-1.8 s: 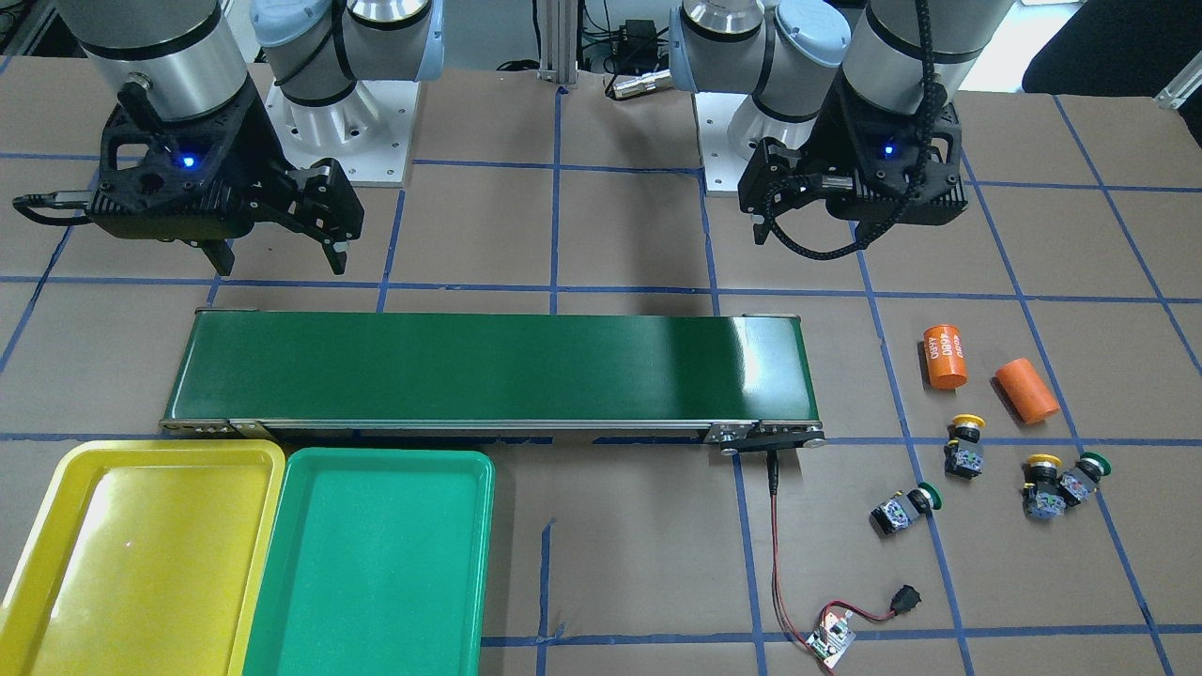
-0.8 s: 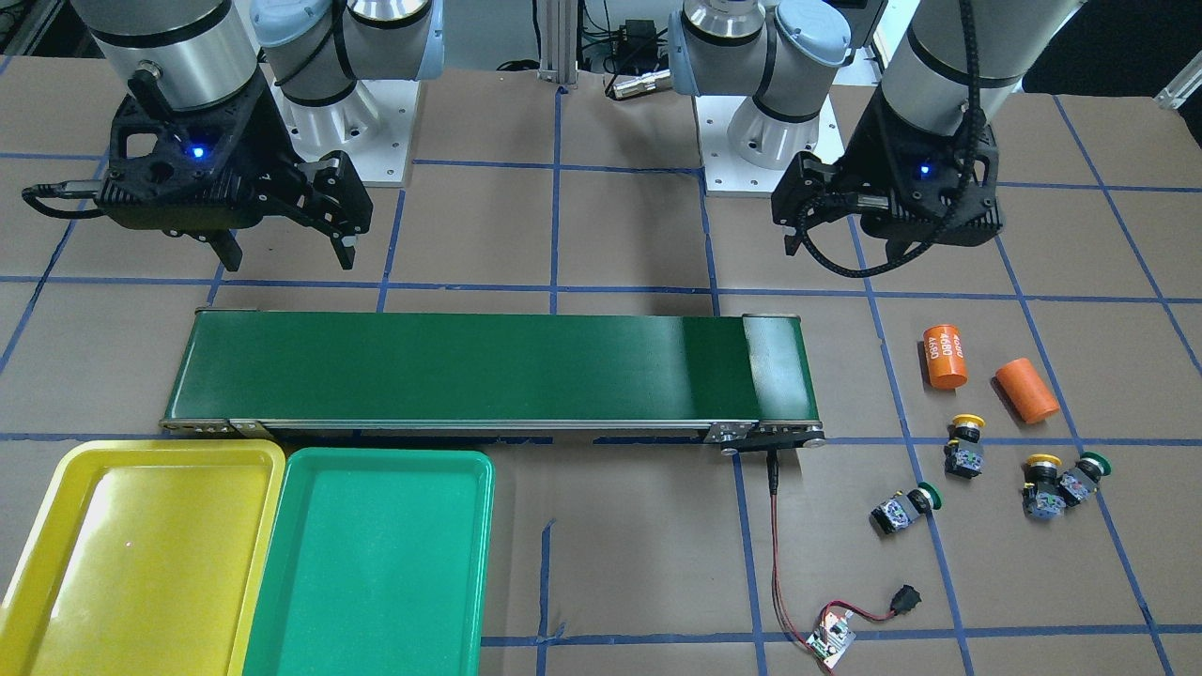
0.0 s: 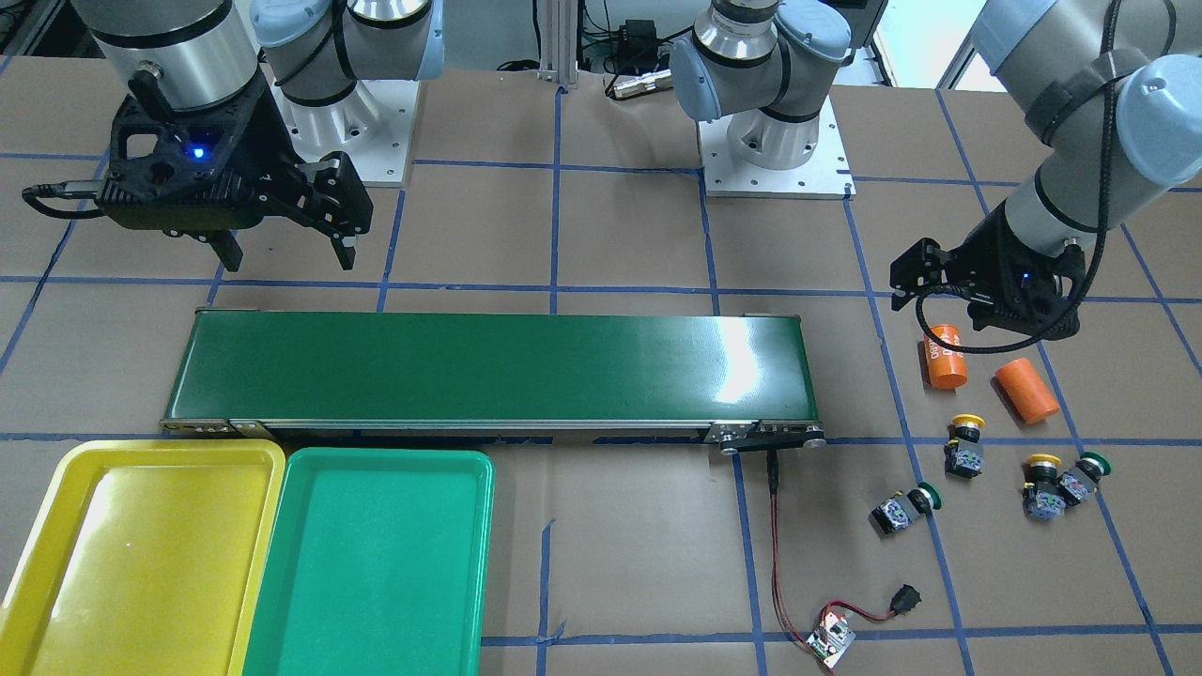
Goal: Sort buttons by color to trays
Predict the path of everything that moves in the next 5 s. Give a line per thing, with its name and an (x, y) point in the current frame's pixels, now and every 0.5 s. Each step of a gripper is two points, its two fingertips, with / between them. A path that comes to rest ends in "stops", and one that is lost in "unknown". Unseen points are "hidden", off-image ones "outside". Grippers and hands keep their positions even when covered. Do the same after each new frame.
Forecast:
orange cylinder marked 4680: (945, 357) (945, 358) (946, 358) (949, 359) (955, 361) (956, 362) (843, 343) (742, 328) (747, 344) (749, 357) (734, 357)
robot's left gripper: (970, 325)/(897, 306) (1004, 342)/(938, 322) (992, 366)/(930, 345) (969, 364)/(911, 345) (957, 362)/(917, 349) (966, 365)/(932, 354) (845, 351)/(816, 324) (756, 346)/(747, 312) (757, 369)/(753, 336) (758, 377)/(752, 342) (781, 366)/(758, 305)

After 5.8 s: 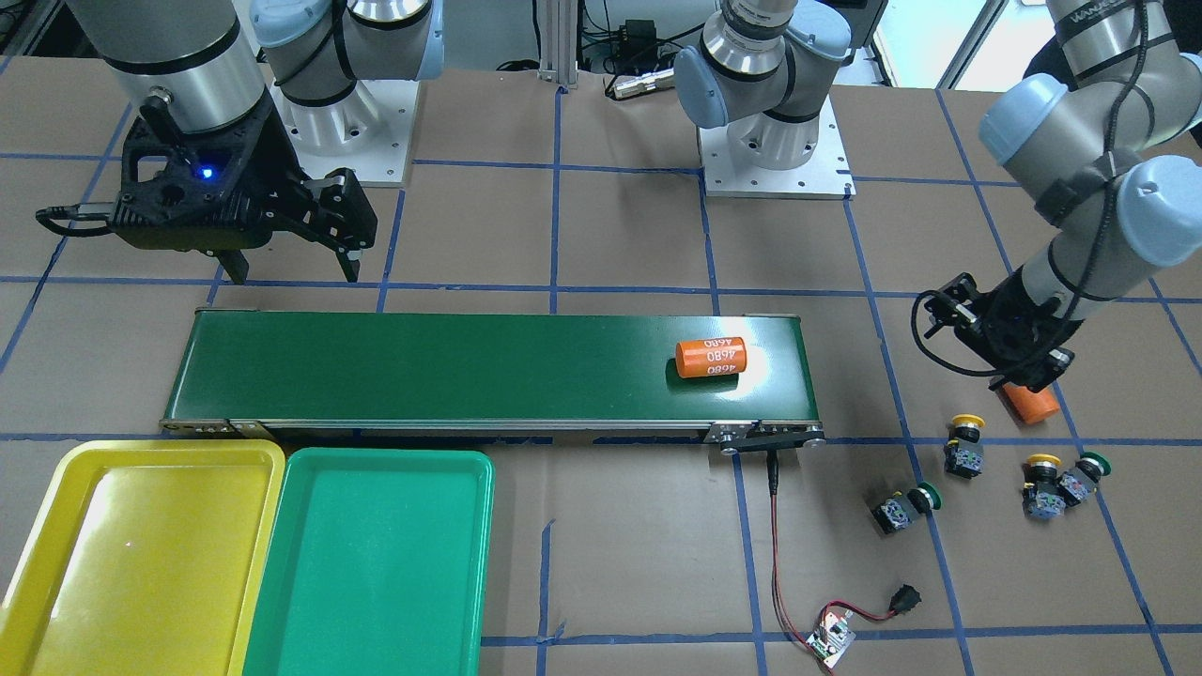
orange cylinder marked 4680: (710, 357) (696, 357) (681, 357) (667, 357) (652, 357) (638, 357) (623, 357) (609, 357) (595, 357) (581, 357) (566, 357)
yellow push button: (964, 447) (964, 447) (964, 447) (968, 447) (976, 447) (980, 445) (865, 384) (800, 361) (762, 360) (728, 359) (715, 359)
robot's left gripper: (988, 384)/(929, 338) (1038, 390)/(972, 371) (1020, 415)/(960, 400) (993, 458)/(932, 438) (986, 461)/(939, 446) (986, 452)/(956, 442) (873, 396)/(848, 373) (775, 365)/(762, 338) (741, 374)/(733, 347) (753, 387)/(735, 332) (861, 463)/(822, 397)

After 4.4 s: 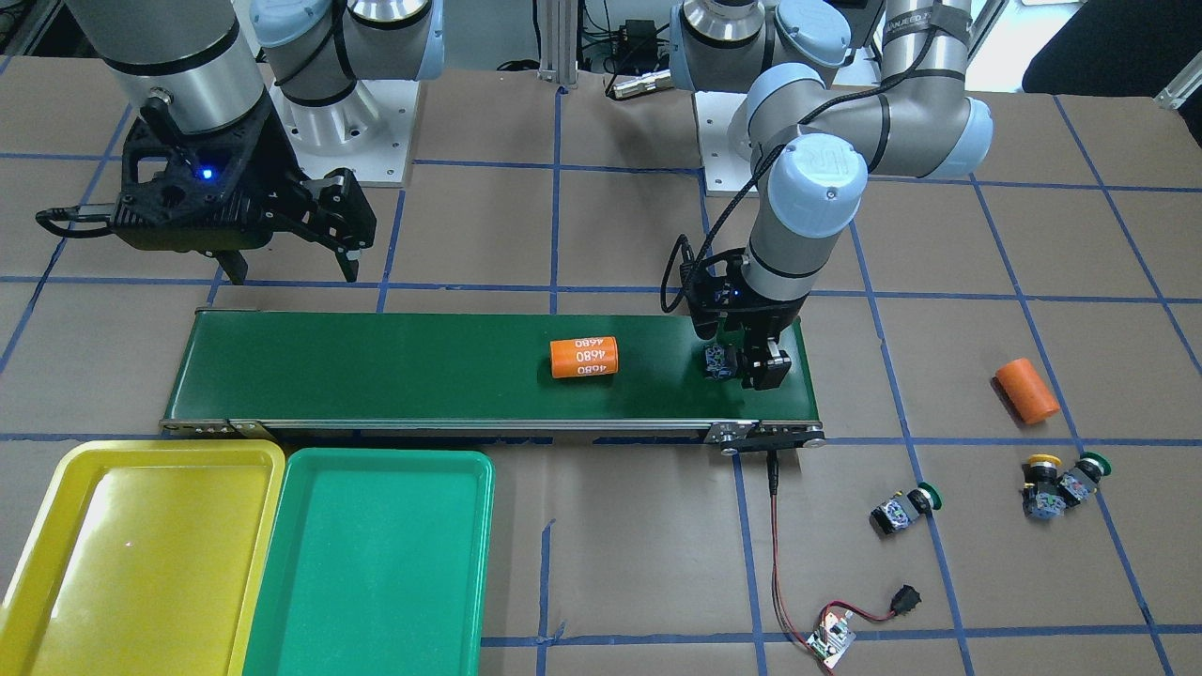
orange cylinder marked 4680: (584, 357) (568, 357) (553, 357) (537, 357) (522, 357) (507, 357) (493, 357) (477, 357) (461, 357) (446, 357) (431, 356)
yellow push button: (731, 359) (717, 359) (703, 360) (690, 361) (675, 361) (661, 361) (647, 361) (632, 361) (617, 361) (602, 361) (587, 361)
green push button: (905, 509) (905, 509) (905, 509) (905, 508) (905, 504) (902, 487) (880, 442) (813, 406) (746, 371) (702, 351) (688, 351)
robot's left gripper: (747, 383)/(731, 333) (841, 445)/(807, 380) (923, 546)/(876, 479) (922, 543)/(879, 481) (910, 531)/(877, 481) (895, 500)/(877, 473) (889, 461)/(872, 433) (785, 390)/(776, 362) (716, 359)/(712, 331) (734, 377)/(722, 319) (905, 407)/(863, 342)
robot's right gripper: (350, 274)/(248, 276) (346, 275)/(245, 276) (322, 279)/(220, 278) (292, 277)/(190, 273) (299, 263)/(201, 260) (309, 264)/(211, 272) (326, 278)/(242, 317) (326, 285)/(268, 342) (322, 277)/(287, 341) (321, 291)/(297, 354) (321, 298)/(302, 360)

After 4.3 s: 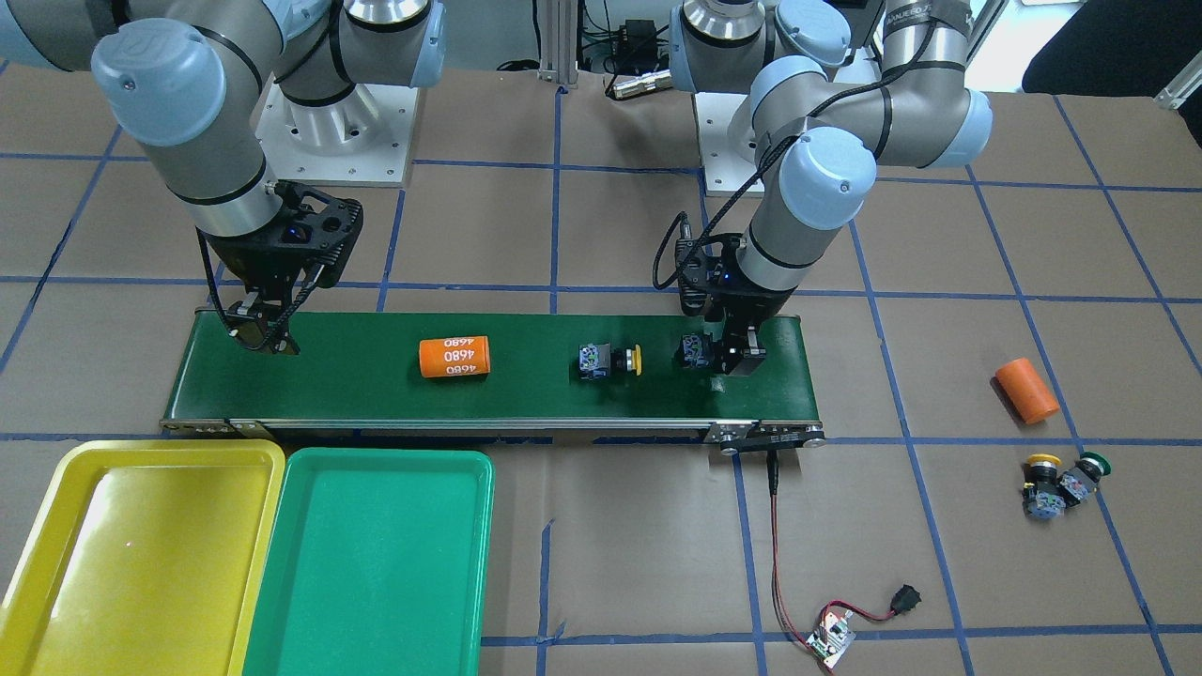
orange cylinder marked 4680: (453, 357) (438, 356) (423, 356) (408, 355) (391, 355) (375, 355) (359, 355) (343, 355) (329, 355) (310, 355) (292, 355)
yellow push button: (608, 361) (594, 361) (579, 361) (564, 361) (549, 361) (533, 361) (516, 361) (500, 361) (485, 361) (469, 360) (453, 359)
green push button: (708, 351) (694, 351) (680, 351) (665, 351) (650, 351) (635, 351) (619, 351) (604, 351) (590, 351) (574, 350) (558, 350)
robot's left gripper: (717, 366)/(710, 324) (816, 390)/(788, 326) (974, 430)/(923, 369) (1073, 468)/(1015, 413) (1145, 487)/(1091, 429) (1141, 515)/(1090, 456) (1115, 515)/(1068, 457) (1112, 512)/(1066, 454) (1105, 506)/(1061, 448) (1102, 507)/(1060, 449) (1100, 503)/(1066, 457)
robot's right gripper: (321, 284)/(293, 348) (320, 294)/(300, 356) (323, 307)/(305, 368) (320, 311)/(307, 374) stops

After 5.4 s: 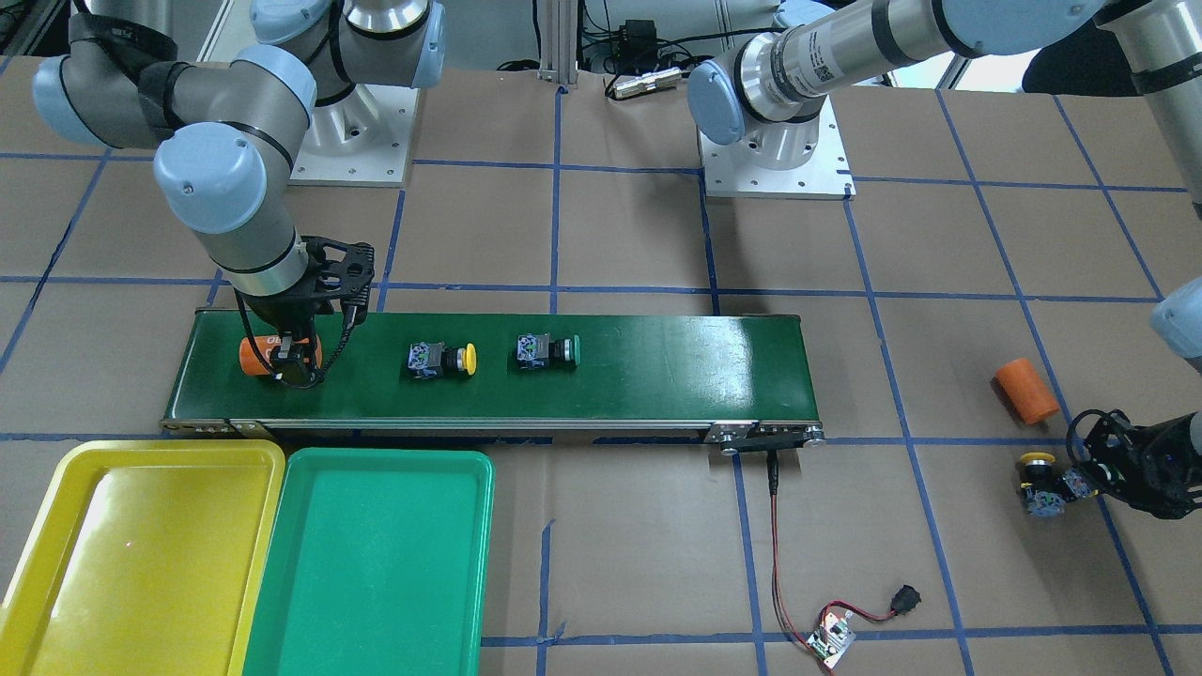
orange cylinder marked 4680: (278, 355) (261, 354) (244, 354) (227, 353) (212, 353) (194, 352) (175, 352) (152, 370) (116, 371) (96, 372) (96, 372)
yellow push button: (441, 359) (425, 359) (409, 359) (393, 359) (378, 359) (365, 358) (353, 357) (336, 366) (260, 455) (217, 508) (215, 514)
green push button: (547, 349) (531, 349) (515, 349) (500, 349) (485, 349) (470, 349) (455, 349) (440, 349) (424, 349) (408, 349) (393, 349)
green push button: (1087, 479) (1017, 442) (946, 405) (873, 369) (793, 335) (754, 334) (722, 339) (697, 342) (682, 342) (668, 342) (652, 342)
robot's left gripper: (1090, 490)/(1075, 470) (1117, 480)/(1101, 458) (1023, 439)/(1013, 412) (884, 379)/(879, 352) (801, 346)/(796, 321) (737, 344)/(731, 321) (725, 352)/(718, 327) (786, 387)/(760, 326) (938, 438)/(888, 377) (1031, 484)/(969, 436) (1074, 500)/(1009, 466)
robot's right gripper: (327, 315)/(317, 377) (329, 317)/(319, 378) (329, 321)/(319, 382) (329, 321)/(319, 383) (330, 324)/(320, 383) (331, 326)/(322, 382) (331, 333)/(324, 378) (324, 348)/(320, 376) (262, 426)/(252, 457) (199, 492)/(185, 527) (210, 439)/(183, 508)

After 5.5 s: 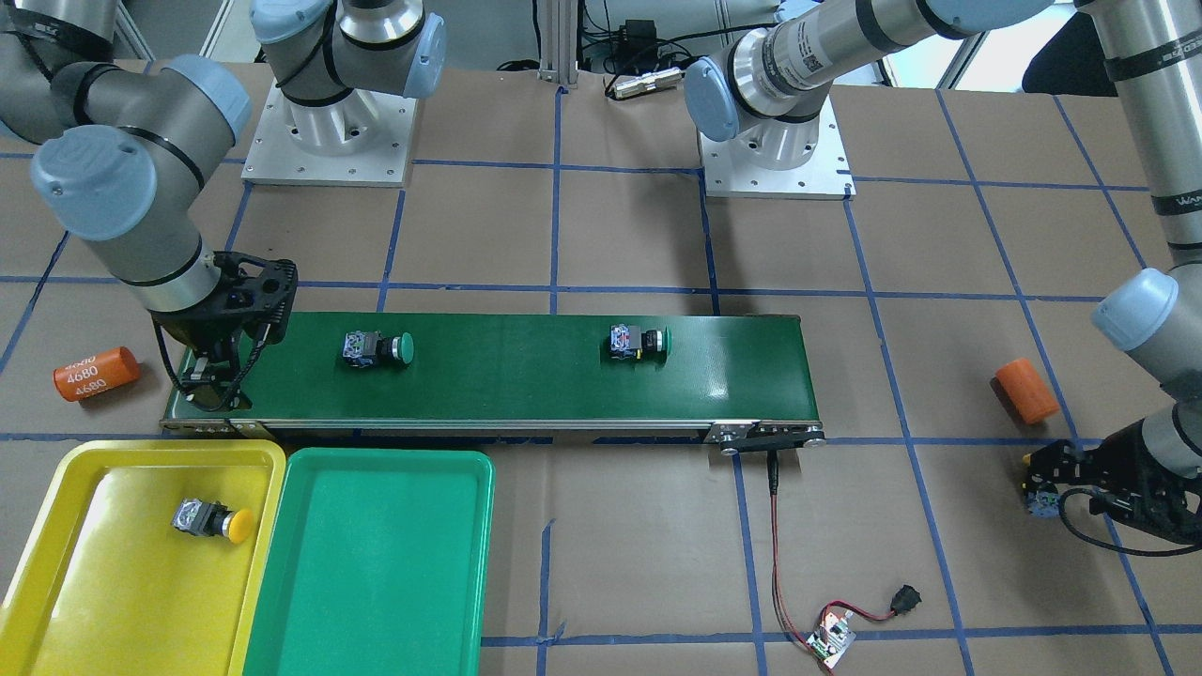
green push button: (378, 349) (363, 348) (347, 348) (334, 350) (330, 385) (338, 469) (344, 535) stops
green push button: (637, 342) (622, 342) (607, 342) (593, 342) (578, 342) (562, 342) (547, 342) (533, 342) (518, 342) (502, 342) (492, 342)
yellow push button: (1039, 486) (1041, 487) (1038, 484) (1004, 454) (932, 420) (805, 382) (701, 353) (683, 359) (666, 364) (651, 364) (640, 364)
robot's left gripper: (1088, 509)/(1026, 486) (1071, 504)/(1015, 489) (1049, 500)/(1021, 492) (1038, 484)/(1008, 474) (914, 431)/(885, 412) (770, 394)/(746, 369) (693, 369)/(683, 341) (677, 369)/(670, 334) (705, 389)/(690, 326) (909, 427)/(863, 367) (1012, 432)/(949, 384)
robot's right gripper: (260, 340)/(242, 405) (299, 322)/(288, 384) (316, 322)/(306, 384) (322, 327)/(314, 382) (316, 350)/(312, 377) (294, 443)/(286, 474) (336, 493)/(332, 533) (316, 434)/(306, 507) (289, 332)/(274, 396) (301, 313)/(287, 373) (304, 313)/(290, 372)

